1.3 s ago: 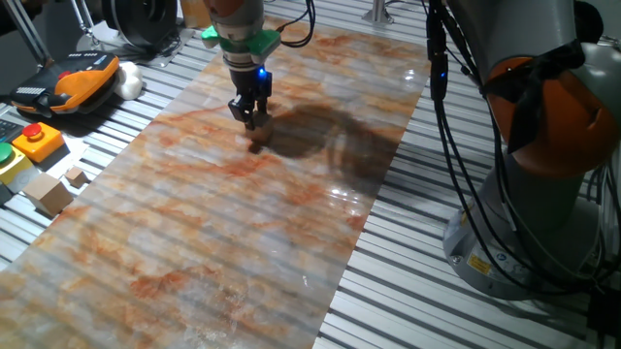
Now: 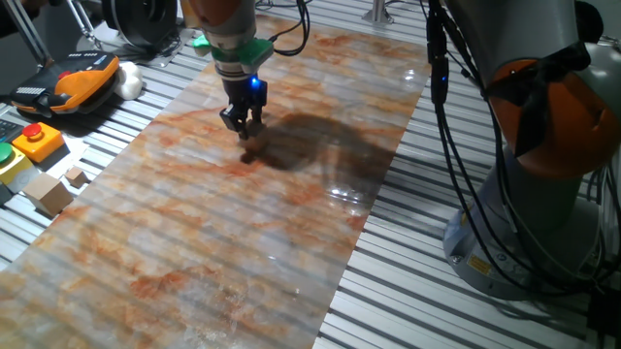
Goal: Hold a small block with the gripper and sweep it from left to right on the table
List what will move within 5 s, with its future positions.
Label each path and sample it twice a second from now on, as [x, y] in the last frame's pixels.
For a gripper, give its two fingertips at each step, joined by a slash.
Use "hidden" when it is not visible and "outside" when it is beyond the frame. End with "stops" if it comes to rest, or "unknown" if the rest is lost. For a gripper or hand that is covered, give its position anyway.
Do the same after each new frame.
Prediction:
small wooden block: [253, 138] [250, 143] [247, 147] [245, 151] [243, 155] [240, 158] [239, 161] [237, 165] [235, 168] [234, 172] [233, 174]
gripper: [245, 136]/[257, 124] [242, 140]/[254, 129] [239, 145]/[252, 134] [236, 150]/[250, 139] [234, 154]/[248, 143] [231, 157]/[246, 146] [228, 162]/[243, 151] [228, 167]/[243, 156] [226, 171]/[242, 160] [224, 176]/[241, 165] [223, 180]/[240, 170]

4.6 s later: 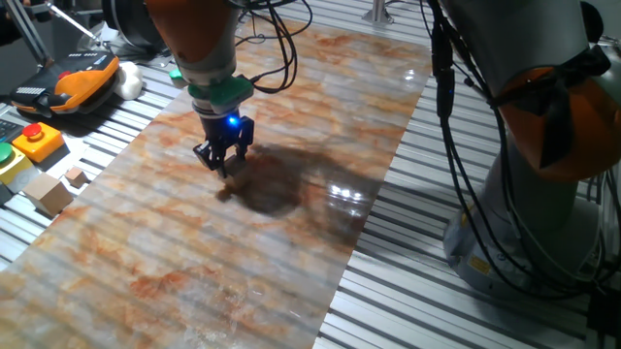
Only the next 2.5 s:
gripper: [224, 178]/[241, 167] [222, 180]/[239, 170] [219, 179]/[240, 167] [213, 172]/[247, 153] [219, 142]/[240, 127] [234, 119]/[242, 112]

